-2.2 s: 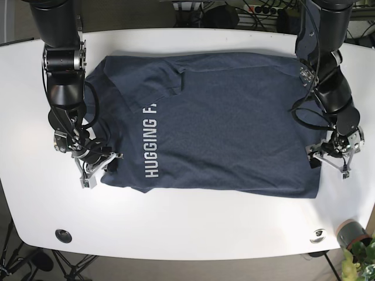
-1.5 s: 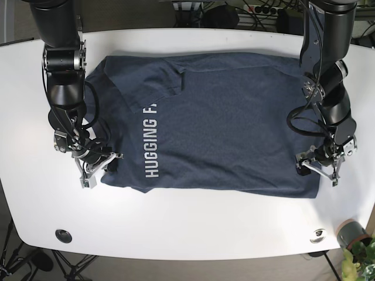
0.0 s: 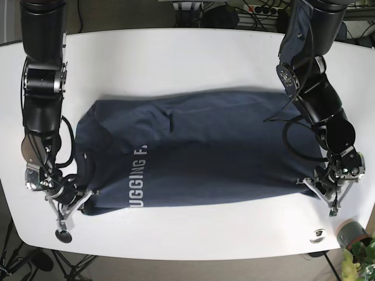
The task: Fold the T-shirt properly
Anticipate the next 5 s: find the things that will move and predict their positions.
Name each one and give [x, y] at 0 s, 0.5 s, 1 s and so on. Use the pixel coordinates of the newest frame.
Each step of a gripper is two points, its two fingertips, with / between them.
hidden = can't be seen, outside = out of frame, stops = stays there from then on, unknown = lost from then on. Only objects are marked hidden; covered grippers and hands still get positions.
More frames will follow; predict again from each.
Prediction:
navy blue T-shirt: [200, 150] [197, 221] [196, 237] [195, 218] [193, 180] [199, 161] [202, 145] [204, 129] [205, 122] stops
robot's left gripper: [319, 195]/[318, 195] [340, 258]/[339, 258] outside [334, 238]/[333, 237] [324, 185]/[324, 184] [323, 139]/[322, 139] [328, 116]/[327, 116] [328, 100]/[327, 100] [343, 98]/[325, 93] [344, 107]/[326, 102] [339, 98]/[328, 95]
robot's right gripper: [90, 210]/[89, 210] [73, 272]/[72, 272] outside [74, 251]/[72, 252] [76, 192]/[75, 192] [91, 139]/[90, 140] [94, 108]/[93, 109] [99, 84]/[95, 86] [100, 73]/[76, 81] [100, 78]/[76, 85] [101, 71]/[85, 73]

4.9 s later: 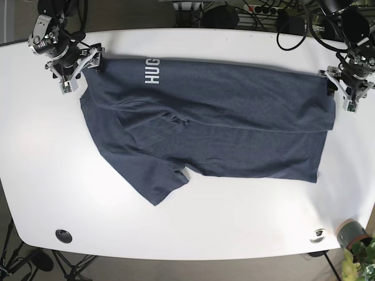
navy blue T-shirt: [205, 122] [205, 122] [209, 111] [211, 102] stops
robot's left gripper: [343, 100]/[330, 96] [329, 94]/[328, 94] [334, 72]/[334, 72] [344, 70]/[329, 66] [351, 103]/[334, 97] [347, 148]/[331, 144] [335, 161]/[319, 158] [337, 161]/[316, 158] [341, 162]/[321, 161] [345, 166]/[326, 168] [339, 155]/[321, 157]
robot's right gripper: [101, 72]/[81, 75] [99, 72]/[94, 73] [99, 62]/[96, 63] [104, 56]/[81, 63] [101, 86]/[77, 95] [104, 130]/[84, 136] [119, 161]/[100, 166] [137, 160]/[119, 164] [145, 155]/[129, 159] [141, 154]/[140, 154] [140, 154]/[140, 154]

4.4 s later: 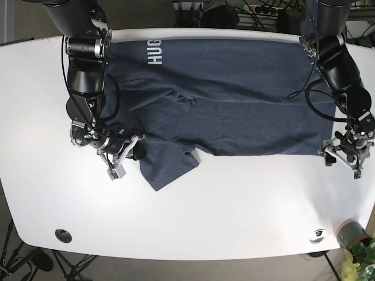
navy blue T-shirt: [211, 102] [211, 102] [211, 102] [211, 103] [211, 106] [211, 100] [210, 90] [208, 84] stops
robot's left gripper: [347, 165]/[328, 167] [341, 158]/[323, 162] [335, 152]/[317, 154] [319, 155]/[318, 155] [328, 160]/[328, 160] [331, 148]/[330, 148] [330, 119]/[329, 119] [331, 109]/[330, 109] [330, 105]/[321, 102] [337, 115]/[326, 111] [332, 102]/[321, 99]
robot's right gripper: [141, 154]/[140, 154] [140, 154]/[140, 154] [141, 154]/[140, 154] [139, 159]/[138, 159] [128, 166]/[128, 166] [122, 151]/[122, 152] [116, 117]/[115, 117] [118, 97]/[117, 98] [127, 90]/[108, 97] [127, 109]/[108, 113] [131, 108]/[113, 110]

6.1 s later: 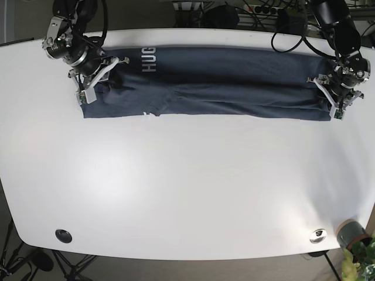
navy blue T-shirt: [207, 83] [206, 82] [206, 82] [206, 84] [207, 94] [205, 107] stops
robot's left gripper: [328, 105]/[317, 101] [329, 105]/[318, 102] [332, 113]/[321, 109] [329, 114]/[318, 110] [326, 106]/[315, 103] [326, 116]/[315, 114] [352, 126]/[332, 125] [339, 113]/[321, 115] [333, 115]/[316, 117] [324, 114]/[322, 114] [326, 116]/[325, 116]
robot's right gripper: [118, 87]/[117, 88] [117, 74]/[103, 74] [122, 85]/[105, 86] [135, 83]/[116, 88] [136, 96]/[119, 99] [133, 108]/[116, 111] stops

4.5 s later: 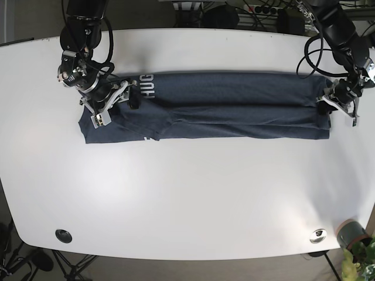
navy blue T-shirt: [206, 107] [207, 106] [194, 107] [181, 108] [177, 108] [175, 108] stops
robot's left gripper: [324, 114]/[322, 114] [326, 116]/[325, 116] [291, 125]/[289, 124] [248, 125]/[246, 125] [224, 128]/[223, 127] [209, 122]/[198, 116] [220, 133]/[208, 125] [271, 128]/[263, 125] [262, 117]/[261, 117] [267, 118]/[267, 118] [269, 119]/[269, 119]
robot's right gripper: [134, 107]/[117, 111] [134, 107]/[117, 111] [134, 107]/[117, 111] [135, 107]/[118, 111] [135, 107]/[118, 111] [135, 107]/[118, 111] [135, 107]/[118, 111] [112, 132]/[95, 132] [80, 127]/[65, 119] [103, 122]/[89, 114] [117, 117]/[106, 113]

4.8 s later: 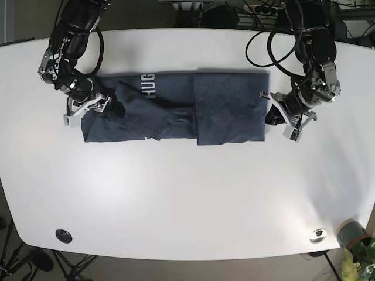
navy blue T-shirt: [174, 108] [172, 108] [167, 110] [160, 113] [170, 118] [178, 119] [178, 119] [177, 119] [177, 119] [179, 116] [179, 116]
robot's left gripper: [270, 125]/[270, 125] [265, 115]/[265, 115] [254, 115]/[254, 115] [241, 119]/[241, 118] [220, 117]/[220, 117] [216, 116]/[216, 116] [216, 116]/[215, 116] [216, 116]/[215, 116] [216, 117]/[216, 116] [248, 122]/[248, 122] [274, 116]/[274, 115]
robot's right gripper: [121, 116]/[105, 111] [106, 118]/[105, 118] [98, 118]/[97, 118] [106, 125]/[105, 125] [148, 127]/[146, 128] [175, 127]/[173, 128] [191, 124]/[189, 125] [200, 128]/[186, 135] [202, 129]/[183, 139] [187, 123]/[169, 130] [170, 128]/[152, 133]

